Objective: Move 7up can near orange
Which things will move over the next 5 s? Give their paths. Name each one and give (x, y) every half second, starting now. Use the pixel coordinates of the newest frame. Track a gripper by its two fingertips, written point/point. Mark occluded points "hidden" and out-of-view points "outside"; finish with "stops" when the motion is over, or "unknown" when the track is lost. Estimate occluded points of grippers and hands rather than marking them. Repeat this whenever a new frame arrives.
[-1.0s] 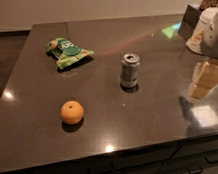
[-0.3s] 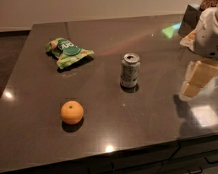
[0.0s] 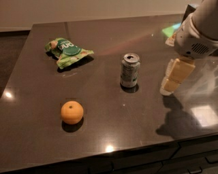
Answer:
silver 7up can: (130, 71) (130, 71) (130, 71) (130, 71) (130, 71) (128, 72) (126, 74) (121, 81) (109, 96) (101, 103) (98, 106)
robot gripper: (165, 93)/(166, 42) (148, 87)/(156, 42) (138, 84)/(148, 45) (132, 83)/(141, 50) (126, 82)/(134, 54) (126, 80)/(131, 56) (126, 79)/(128, 58) (122, 83)/(122, 64) (112, 100)/(109, 76) (104, 108)/(100, 84) (100, 111)/(97, 87)

